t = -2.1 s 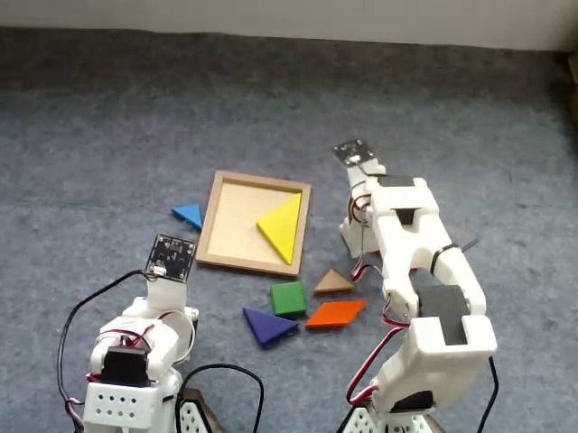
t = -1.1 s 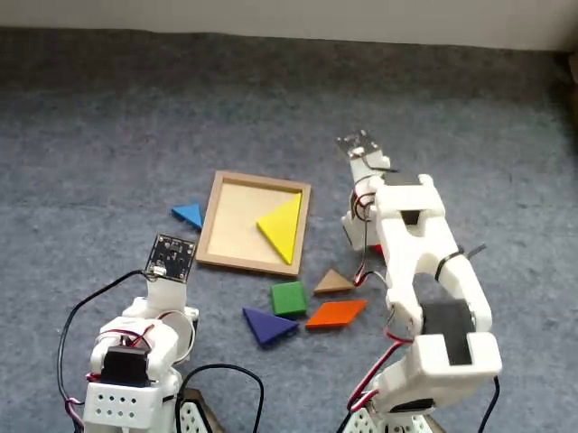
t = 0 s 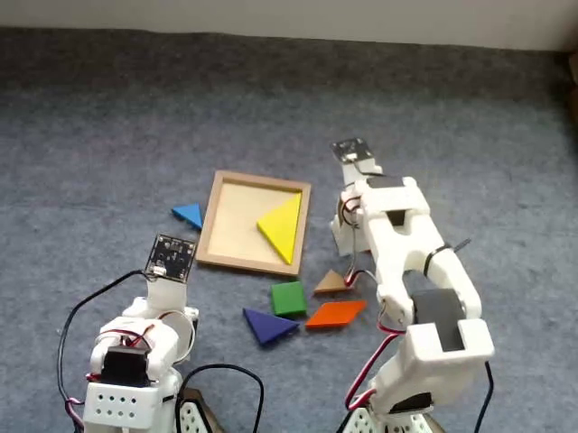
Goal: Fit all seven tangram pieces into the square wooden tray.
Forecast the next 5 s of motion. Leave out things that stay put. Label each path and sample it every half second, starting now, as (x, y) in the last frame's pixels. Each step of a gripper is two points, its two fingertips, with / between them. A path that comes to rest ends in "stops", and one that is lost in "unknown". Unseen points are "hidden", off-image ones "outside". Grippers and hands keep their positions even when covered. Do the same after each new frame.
red large triangle: (390, 254) (389, 253) (389, 253) (389, 253) (388, 253) (381, 246) (376, 243) (373, 238) stops
right gripper: (343, 255)/(389, 246) (346, 245)/(392, 244) (344, 246)/(390, 244) (349, 249)/(395, 245) (350, 250)/(397, 245) (341, 239)/(386, 235) (336, 243)/(379, 238) (339, 231)/(380, 230) (340, 228)/(380, 228) (341, 231)/(381, 229) (343, 233)/(382, 230)

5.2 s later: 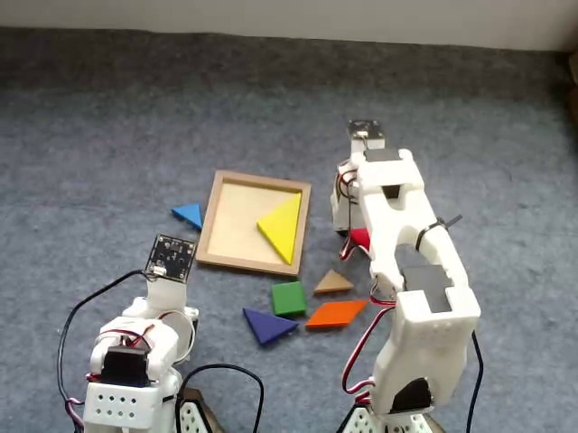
red large triangle: (374, 238) (374, 238) (373, 237) (372, 234) (370, 226) (368, 221) hidden hidden hidden hidden (260, 195)
right gripper: (343, 235)/(383, 231) (342, 235)/(381, 230) (340, 236)/(379, 229) (337, 232)/(377, 224) (331, 222)/(372, 214) (316, 218)/(355, 207) (288, 223)/(320, 205) (259, 228)/(286, 202) (244, 228)/(267, 198) (249, 220)/(275, 194) (254, 212)/(282, 189)

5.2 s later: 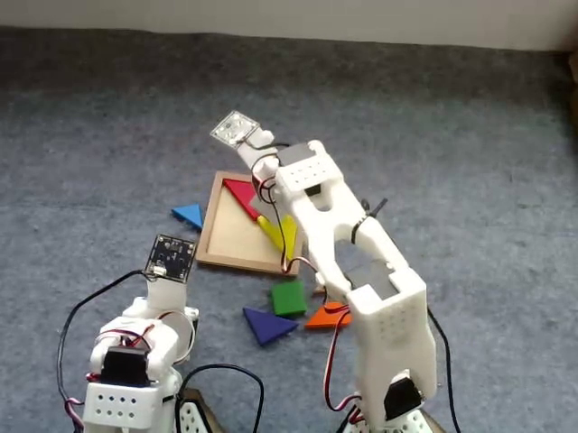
blue small triangle: (191, 215) (191, 215) (191, 215) (191, 215) (191, 215) (191, 215) (191, 215) (191, 215) (191, 215) (186, 221) (182, 226)
left gripper: (187, 318)/(194, 319) (187, 318)/(194, 319) (187, 318)/(194, 319) (187, 318)/(194, 319) (182, 305)/(189, 308) (173, 284)/(182, 287) (160, 252)/(179, 253) (159, 236)/(197, 225) (160, 226)/(202, 210) (162, 219)/(195, 204) (165, 217)/(193, 206)
right gripper: (256, 208)/(284, 188) (291, 211)/(321, 190) (339, 261)/(372, 245) (365, 299)/(397, 291) (361, 300)/(393, 294) (357, 299)/(389, 294) (352, 294)/(384, 288) stops

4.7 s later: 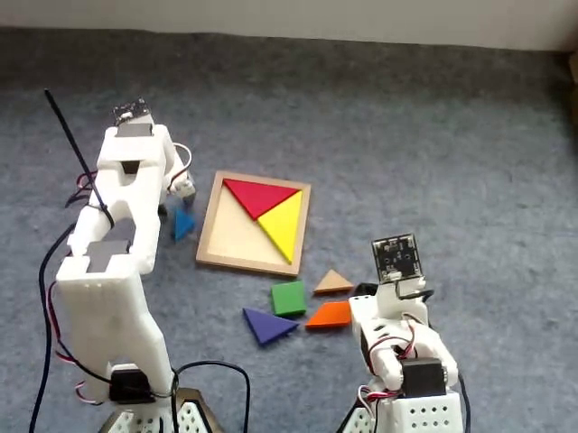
square wooden tray: (254, 223) (254, 223) (254, 223) (254, 223) (251, 223) (249, 223) (247, 224) (247, 224) (251, 224) (267, 227) (267, 227)
yellow large triangle: (284, 225) (284, 225) (284, 225) (284, 225) (281, 225) (278, 226) (275, 226) (275, 226) (280, 226) (296, 225) (296, 225)
left gripper: (163, 216)/(191, 201) (166, 218)/(194, 209) (169, 220)/(198, 217) (172, 223)/(201, 226) (167, 226)/(201, 228) (162, 229)/(201, 231) (157, 232)/(201, 234) (149, 224)/(191, 222) (154, 231)/(196, 230) (167, 238)/(212, 243) (163, 240)/(197, 241)

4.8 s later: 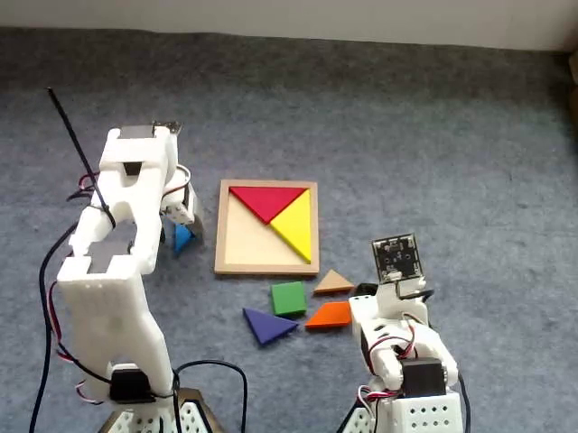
blue small triangle: (181, 235) (172, 234) (210, 222) (227, 215) (237, 210) stops
left gripper: (163, 241)/(202, 244) (163, 239)/(189, 236) (201, 222)/(227, 230) (215, 208)/(249, 219) (223, 197)/(256, 208) (211, 204)/(241, 213) (206, 201)/(235, 207) (193, 200)/(209, 202) (170, 215)/(180, 214) (149, 253)/(158, 252) (137, 292)/(145, 291)
right gripper: (352, 294)/(384, 288) (352, 294)/(384, 288) (352, 294)/(384, 288) (352, 294)/(384, 288) (352, 294)/(384, 288) (352, 294)/(384, 288) (352, 294)/(384, 288) (352, 294)/(384, 288) (352, 294)/(384, 288) (354, 292)/(380, 287) (354, 289)/(369, 285)

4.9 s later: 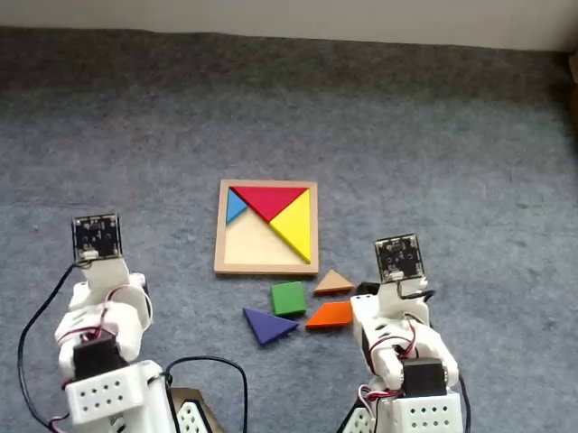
left gripper: (136, 291)/(144, 290) (140, 297)/(148, 296) (144, 301)/(153, 301) stops
right gripper: (357, 290)/(376, 285) (333, 279)/(341, 275) (298, 273)/(310, 268) (274, 300)/(300, 288) (262, 319)/(304, 300) (257, 319)/(304, 299) (259, 321)/(303, 300) (271, 313)/(306, 299) (271, 308)/(303, 296) (260, 285)/(290, 270) (246, 257)/(274, 239)

